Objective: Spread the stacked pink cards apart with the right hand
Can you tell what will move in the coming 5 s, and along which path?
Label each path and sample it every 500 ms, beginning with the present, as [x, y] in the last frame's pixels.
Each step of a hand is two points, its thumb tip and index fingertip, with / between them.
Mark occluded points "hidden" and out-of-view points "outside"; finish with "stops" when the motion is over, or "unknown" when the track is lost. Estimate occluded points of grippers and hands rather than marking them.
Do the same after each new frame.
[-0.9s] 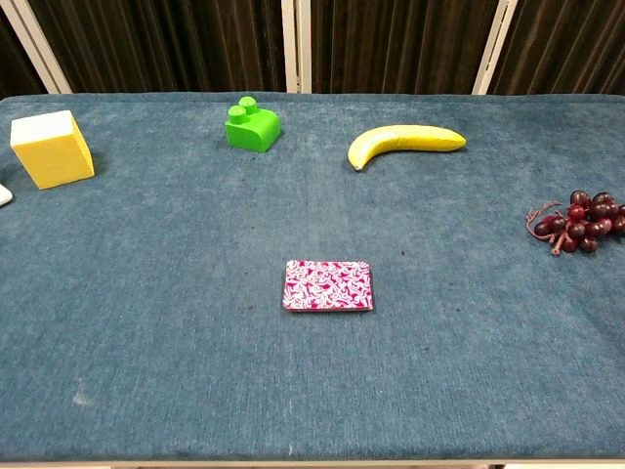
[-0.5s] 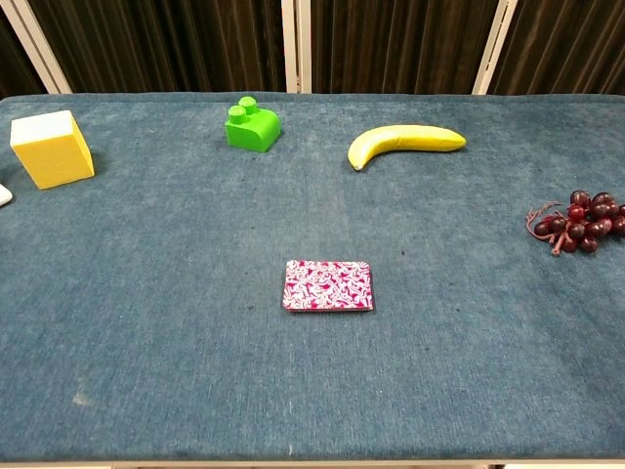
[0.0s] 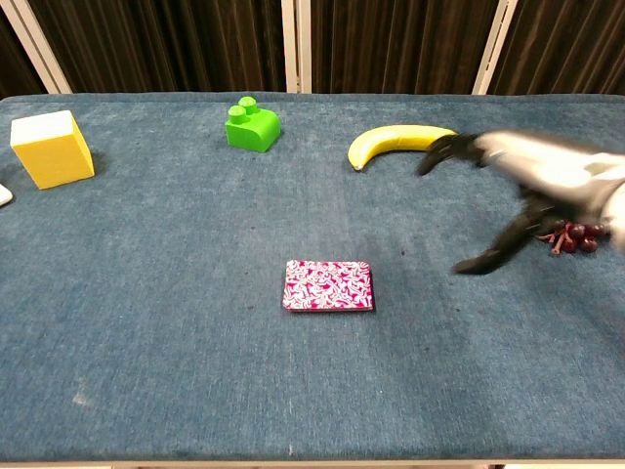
pink patterned cards: [328, 285] [328, 285] [328, 285] [329, 287] [328, 281] [355, 241] [400, 206] [409, 215] stops
right robot hand: [456, 269]/[421, 173] [349, 324]/[320, 245] [338, 320]/[317, 254] [332, 316]/[317, 261] [330, 309]/[318, 257] [357, 268]/[345, 219] [400, 230]/[388, 188] [415, 236]/[397, 193] [401, 261]/[372, 205] [362, 311]/[336, 253] [349, 316]/[327, 265]

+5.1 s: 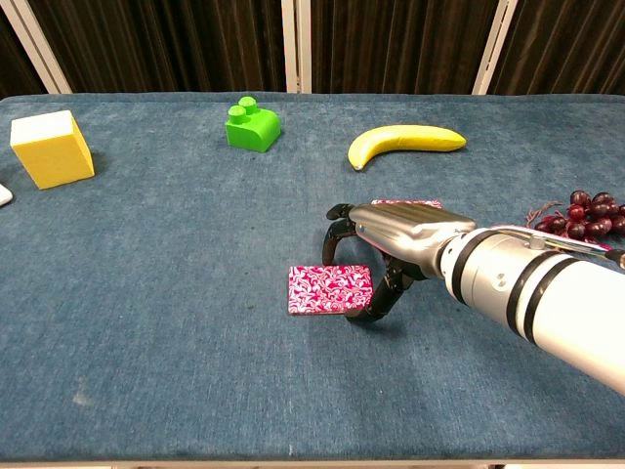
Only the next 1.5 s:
pink patterned cards: [331, 290] [329, 287] [395, 260] [456, 272]
right robot hand: [348, 315]/[327, 265] [344, 312]/[325, 263] [413, 285]/[391, 234] [481, 294]/[448, 236]

